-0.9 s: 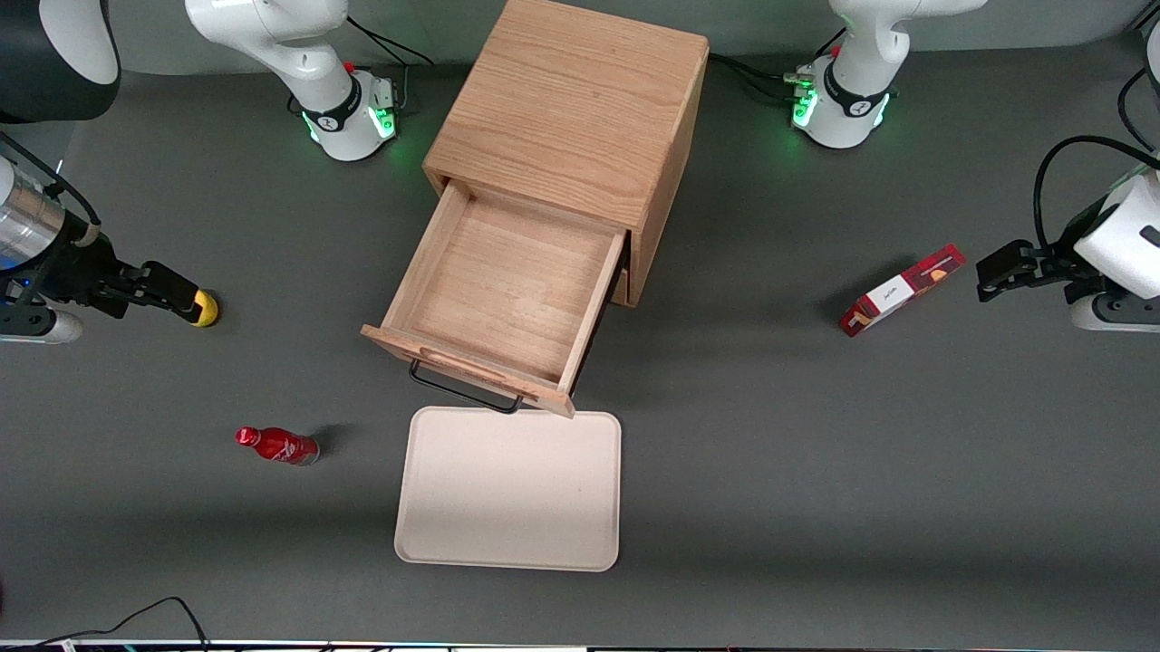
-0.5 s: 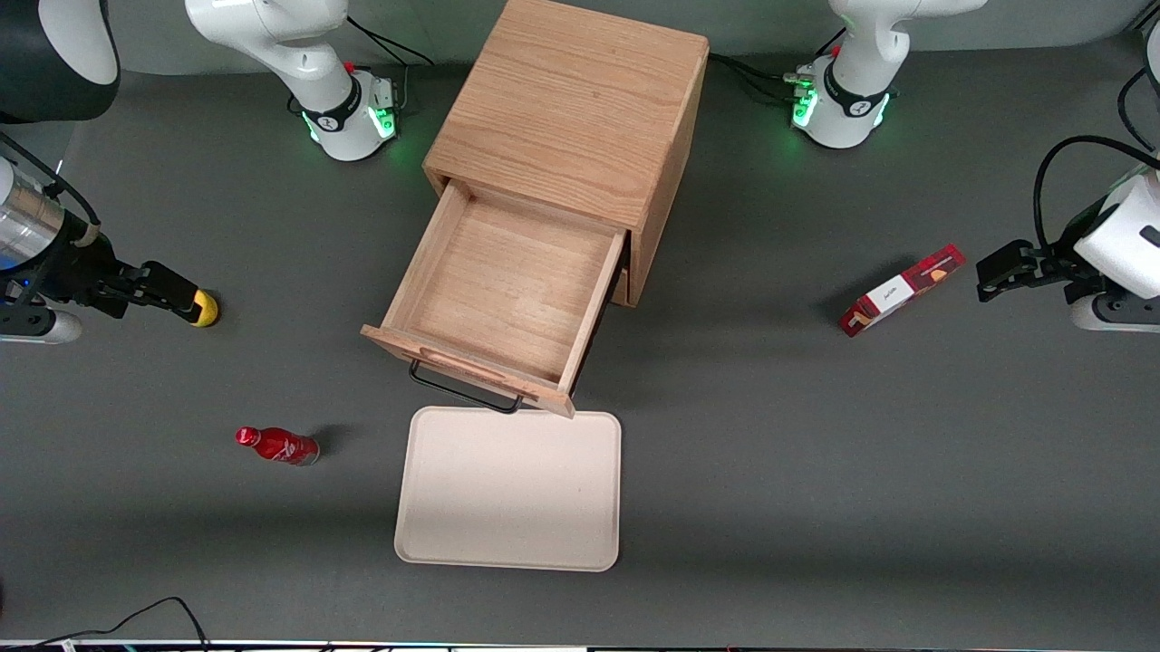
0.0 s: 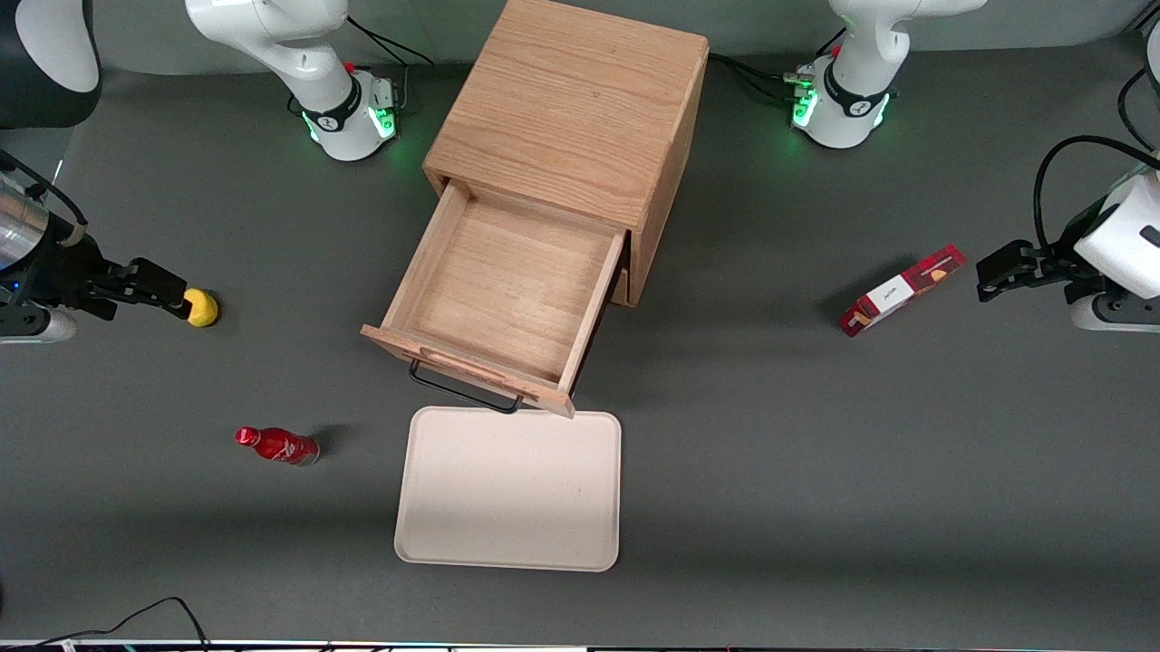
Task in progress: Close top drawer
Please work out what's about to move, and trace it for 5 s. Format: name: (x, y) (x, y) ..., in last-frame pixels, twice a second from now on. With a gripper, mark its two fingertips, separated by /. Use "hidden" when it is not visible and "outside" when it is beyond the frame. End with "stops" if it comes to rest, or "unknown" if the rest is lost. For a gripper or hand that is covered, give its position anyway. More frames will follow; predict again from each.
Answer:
wooden top drawer: (504, 297) (504, 297) (504, 297) (504, 297) (504, 297) (504, 297) (504, 296) (506, 294) (511, 282) (518, 266) (529, 239)
gripper: (117, 314)/(187, 313) (131, 357)/(201, 354) (193, 403)/(259, 395) (291, 427)/(353, 397) (349, 432)/(399, 388) (390, 429)/(432, 384) (410, 423)/(448, 379) (419, 422)/(456, 379) (429, 414)/(465, 370) (441, 396)/(475, 352) (457, 364)/(490, 319)

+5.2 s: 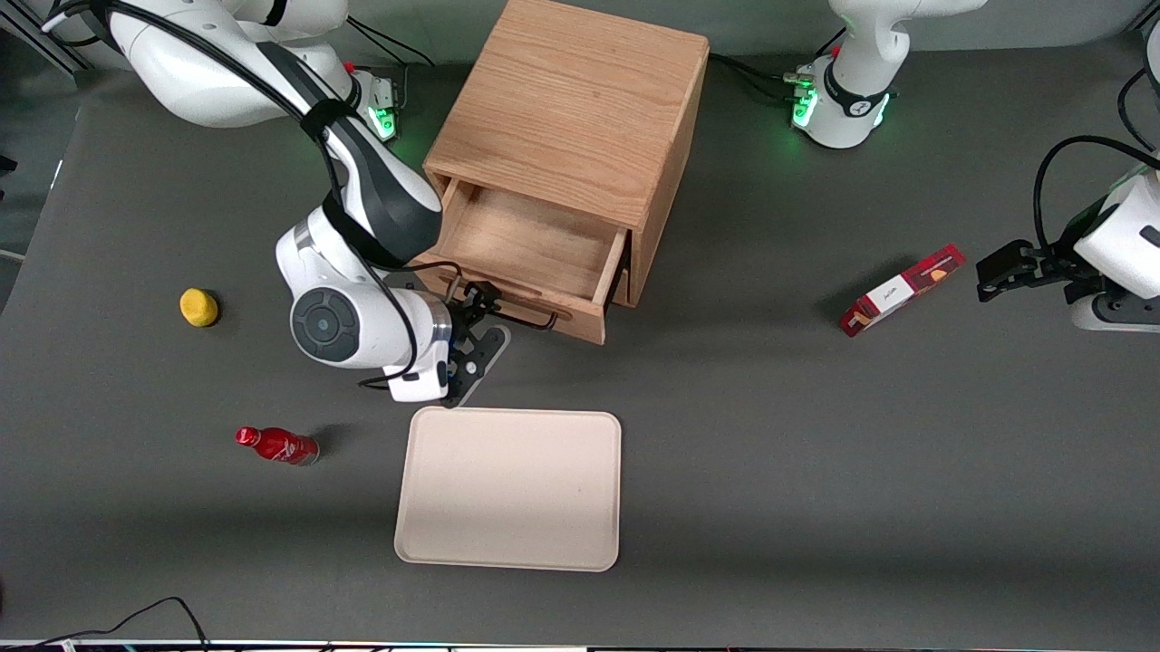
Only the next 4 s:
wooden top drawer: (533, 228) (544, 198) (556, 169) (561, 159) stops
gripper: (463, 352)/(496, 308) (475, 318)/(507, 274) (490, 289)/(522, 246) (494, 282)/(526, 238) (494, 278)/(526, 235) (493, 275)/(526, 232) (493, 274)/(526, 232) (494, 270)/(529, 225) (467, 276)/(507, 232)

